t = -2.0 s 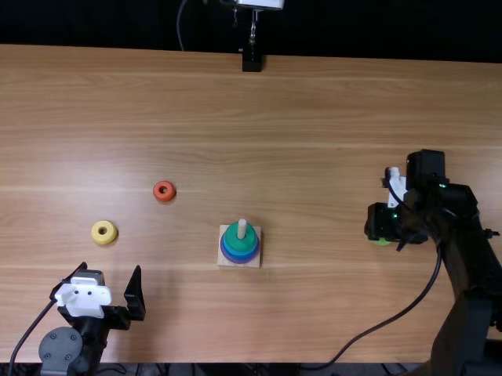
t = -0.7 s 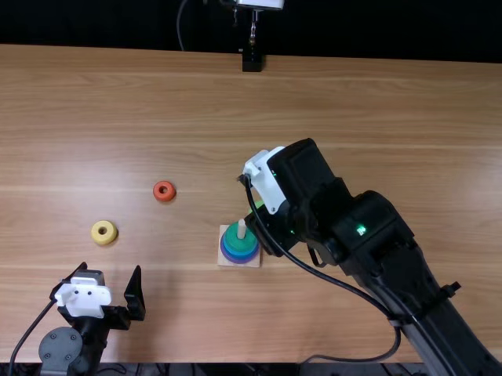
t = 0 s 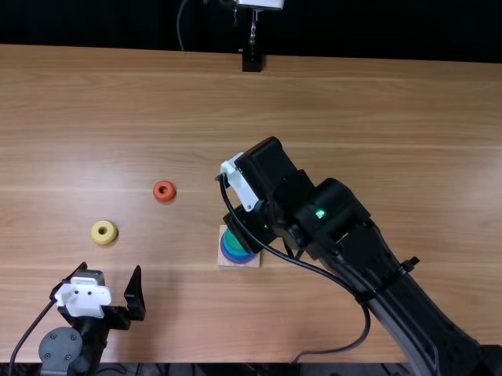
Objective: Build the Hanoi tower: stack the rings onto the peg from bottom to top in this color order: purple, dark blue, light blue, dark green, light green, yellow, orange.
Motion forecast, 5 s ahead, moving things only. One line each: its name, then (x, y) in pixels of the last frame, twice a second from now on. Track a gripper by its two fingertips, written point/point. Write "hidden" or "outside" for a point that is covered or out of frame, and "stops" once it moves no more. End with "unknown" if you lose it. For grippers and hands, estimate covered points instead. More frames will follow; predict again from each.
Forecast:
robot's right gripper: (228, 226)/(252, 206) (227, 223)/(251, 202) (223, 224)/(247, 205) (225, 227)/(248, 208) (222, 229)/(251, 206) (223, 223)/(261, 195) (306, 151)/(354, 140) (372, 154)/(431, 146) (364, 238)/(420, 232) (365, 256)/(418, 254) (369, 256)/(423, 255)

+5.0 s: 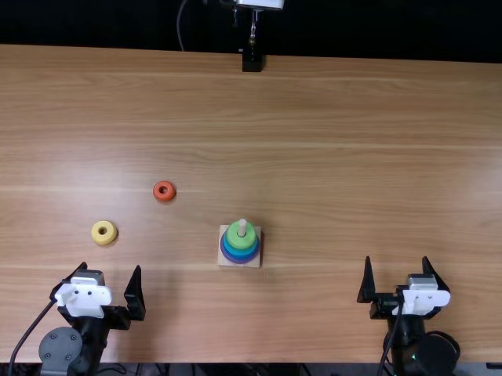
robot's left gripper: (88, 263)/(139, 267) (88, 263)/(139, 267) (88, 263)/(139, 267) (88, 263)/(139, 267) (68, 248)/(128, 257) (43, 201)/(110, 212) (50, 223)/(107, 225) (66, 239)/(117, 236) (70, 220)/(119, 217) (74, 219)/(121, 217) (75, 231)/(123, 228)

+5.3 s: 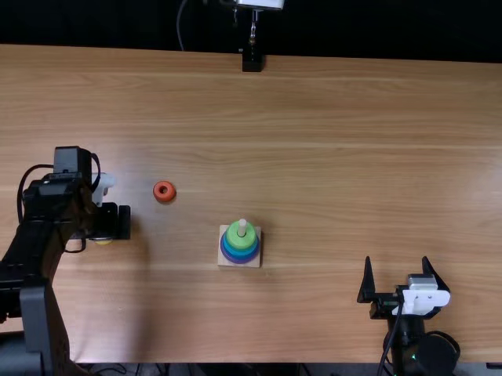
robot's left gripper: (76, 232)/(123, 229) (78, 236)/(124, 233) (88, 235)/(114, 234) (90, 236)/(115, 234) (98, 217)/(125, 219) (138, 203)/(166, 212) (194, 207)/(221, 217) (219, 214)/(246, 224) (226, 218)/(252, 228) (231, 220)/(257, 231) (222, 220)/(261, 237)

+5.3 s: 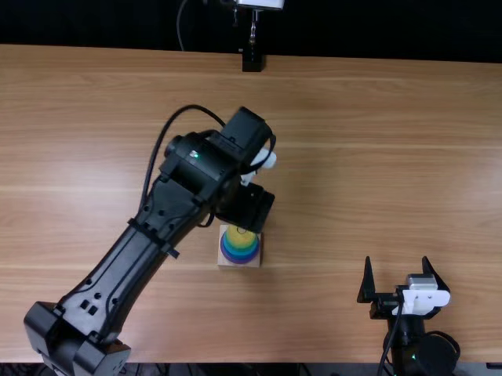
robot's left gripper: (214, 202)/(259, 218) (174, 146)/(227, 155) (140, 145)/(187, 158) (137, 161)/(184, 174) (136, 173)/(181, 185) (137, 182)/(180, 194) (138, 187)/(180, 199) (141, 188)/(177, 198) (148, 188)/(169, 194) (146, 192)/(166, 198) (154, 183)/(177, 191)

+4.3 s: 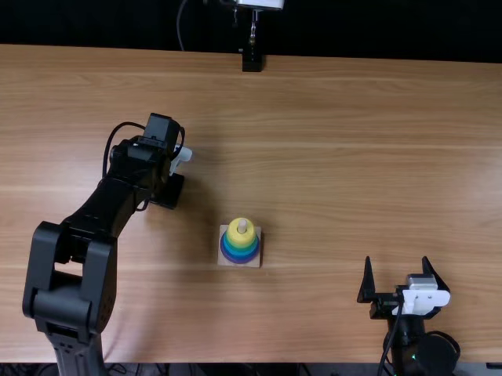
robot's left gripper: (148, 191)/(168, 197) (147, 180)/(169, 188) (173, 190)/(197, 199) (210, 210)/(234, 221) (223, 215)/(247, 226) (225, 216)/(249, 227) (227, 216)/(250, 227) (230, 219)/(253, 230) (222, 217)/(259, 235) (213, 152)/(264, 167) (113, 145)/(172, 145)

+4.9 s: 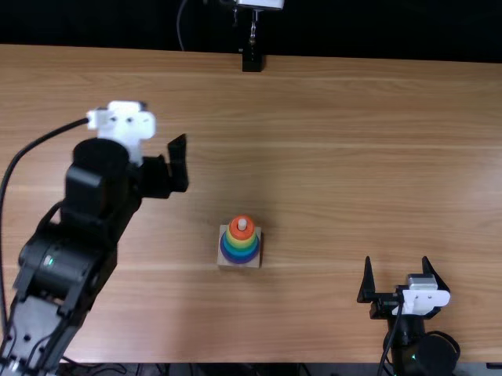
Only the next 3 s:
robot's left gripper: (127, 135)/(185, 138) (77, 240)/(130, 234) (78, 264)/(127, 258) (88, 261)/(136, 260) (92, 258)/(142, 262) (80, 255)/(134, 261) (76, 256)/(130, 260)

